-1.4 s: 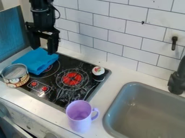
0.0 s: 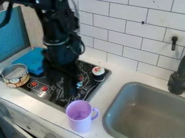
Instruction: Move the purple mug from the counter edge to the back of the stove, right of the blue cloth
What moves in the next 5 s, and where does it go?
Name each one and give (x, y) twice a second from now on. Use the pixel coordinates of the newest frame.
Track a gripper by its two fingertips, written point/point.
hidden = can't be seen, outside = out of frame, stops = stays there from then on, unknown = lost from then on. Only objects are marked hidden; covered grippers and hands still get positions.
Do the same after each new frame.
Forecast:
purple mug: (81, 116) (81, 116) (81, 116) (80, 116) (78, 116) (73, 94) (64, 64) (65, 54) (69, 59) (69, 59) (67, 61)
black robot gripper: (51, 86)/(70, 96) (56, 92)/(74, 105) (61, 101)/(78, 114) (62, 107)/(77, 119) (59, 111)/(68, 117) (56, 89)/(62, 91) (49, 62)/(53, 62) (52, 53)/(56, 53) (58, 56)/(62, 57) (58, 56)/(62, 57) (54, 55)/(62, 55)

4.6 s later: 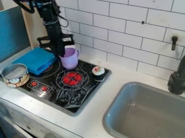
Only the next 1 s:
purple mug: (69, 58) (67, 61) (67, 61)
black robot gripper: (58, 56)/(62, 56) (54, 55)/(64, 55) (54, 56)/(73, 58)

